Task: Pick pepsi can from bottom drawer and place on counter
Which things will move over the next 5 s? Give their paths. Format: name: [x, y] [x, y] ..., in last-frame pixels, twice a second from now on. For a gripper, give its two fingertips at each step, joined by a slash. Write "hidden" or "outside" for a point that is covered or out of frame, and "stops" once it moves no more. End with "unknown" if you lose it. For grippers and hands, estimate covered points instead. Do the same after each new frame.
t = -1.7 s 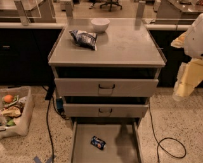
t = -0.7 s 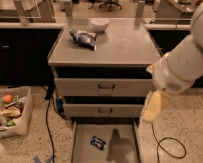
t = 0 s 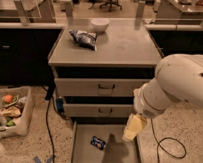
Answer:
robot gripper: [127, 140]/[125, 136] [118, 147]/[116, 143] [107, 160]/[106, 155] [103, 162]/[102, 159] [102, 162]/[101, 160] [102, 162]/[102, 160] [100, 161]/[100, 158] [98, 160]/[99, 157] [97, 155]/[98, 153] [96, 151]/[97, 149] [95, 153]/[97, 151]

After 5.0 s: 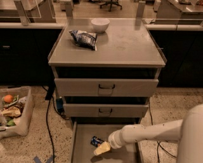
robot gripper: [95, 153]/[97, 151] [93, 153]/[95, 151] [93, 153]/[95, 151] [90, 157]/[92, 155] [89, 160]/[91, 157] [89, 162]/[91, 159] [89, 162]/[91, 160] [88, 162]/[90, 159] [87, 161]/[89, 159] [87, 159]/[89, 158] [87, 159]/[89, 158]

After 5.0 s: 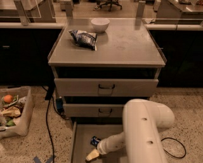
blue pepsi can: [98, 143] [98, 143] [98, 143] [89, 142] [86, 142] stops
robot gripper: [87, 159]/[89, 158] [87, 159]/[89, 157] [86, 158]/[88, 157] [85, 155]/[87, 155] [79, 153]/[81, 154] [77, 152]/[80, 152] [75, 150]/[78, 151] [74, 147]/[77, 149] [75, 146]/[77, 149] [73, 146]/[76, 150] [67, 148]/[70, 151]

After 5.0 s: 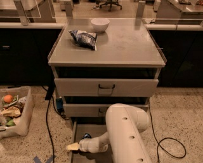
robot gripper: [67, 148]/[70, 151] [68, 145]/[72, 148] [70, 141]/[74, 144] [73, 137]/[76, 141] [74, 136]/[76, 140] [75, 135]/[77, 139] [76, 134]/[77, 138] [76, 133]/[77, 137] [76, 135]/[77, 138] [76, 145]/[78, 148] [74, 147]/[76, 150]

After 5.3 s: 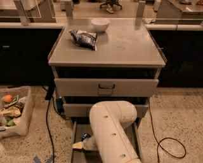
robot gripper: [72, 146]/[75, 150] [72, 146]/[74, 149] [71, 143]/[74, 147] [71, 140]/[74, 144] [71, 136]/[75, 141] [72, 136]/[75, 141] [74, 136]/[76, 141] [74, 136]/[76, 141] stops

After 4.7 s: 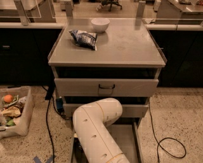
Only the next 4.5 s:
blue pepsi can: [83, 142] [83, 142] [83, 142] [84, 142] [84, 142] [84, 142] [84, 142] [86, 144] [87, 147] [88, 149]
robot gripper: [74, 135]/[77, 141] [75, 135]/[77, 141] [76, 134]/[78, 140] [81, 133]/[82, 140] [80, 133]/[81, 140] [79, 134]/[79, 141] [79, 134]/[79, 141] [80, 138]/[80, 141] [80, 139]/[80, 142] [81, 140]/[81, 142]

